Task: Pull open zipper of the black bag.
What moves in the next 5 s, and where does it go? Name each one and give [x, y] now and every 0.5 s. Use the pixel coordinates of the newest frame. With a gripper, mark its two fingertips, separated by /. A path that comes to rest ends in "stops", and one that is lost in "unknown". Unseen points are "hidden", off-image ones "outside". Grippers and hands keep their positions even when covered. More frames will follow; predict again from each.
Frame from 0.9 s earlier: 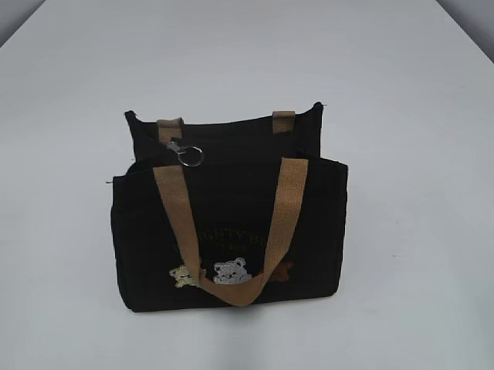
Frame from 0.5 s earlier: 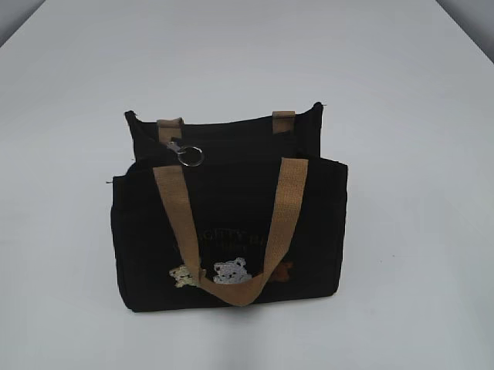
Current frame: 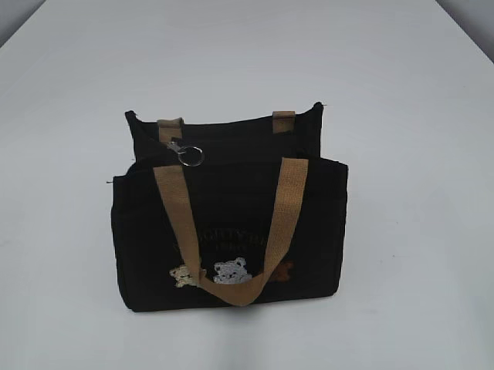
black bag with tan straps: [230, 213] [230, 213] [230, 213] [230, 213] [231, 210] [236, 205] [240, 205] [243, 203] [257, 200] [261, 195] [247, 195]
robot's left gripper: outside outside outside [92, 149]/[114, 130] [147, 152]/[166, 136] [178, 132]/[179, 131] [177, 128]/[177, 128] [176, 130]/[177, 130] [181, 122]/[182, 121] [172, 128]/[172, 128] [154, 125]/[160, 121]
robot's right gripper: outside outside outside [431, 170]/[460, 154] [271, 127]/[294, 106] [196, 146]/[215, 122] [193, 156]/[211, 133] [212, 149]/[216, 142] [274, 116]/[274, 116] [406, 114]/[406, 114] [404, 119]/[414, 115]

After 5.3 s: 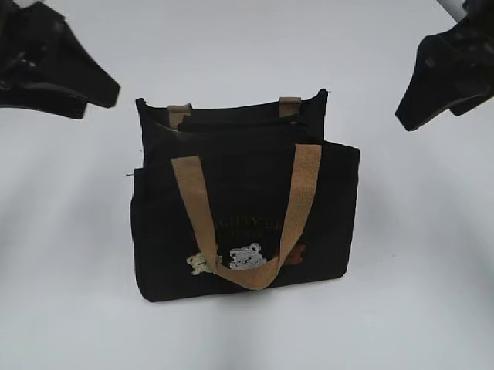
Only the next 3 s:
robot's left gripper: [99, 109]/[124, 102] outside outside stops
robot's right gripper: [410, 127]/[451, 115] outside outside stops

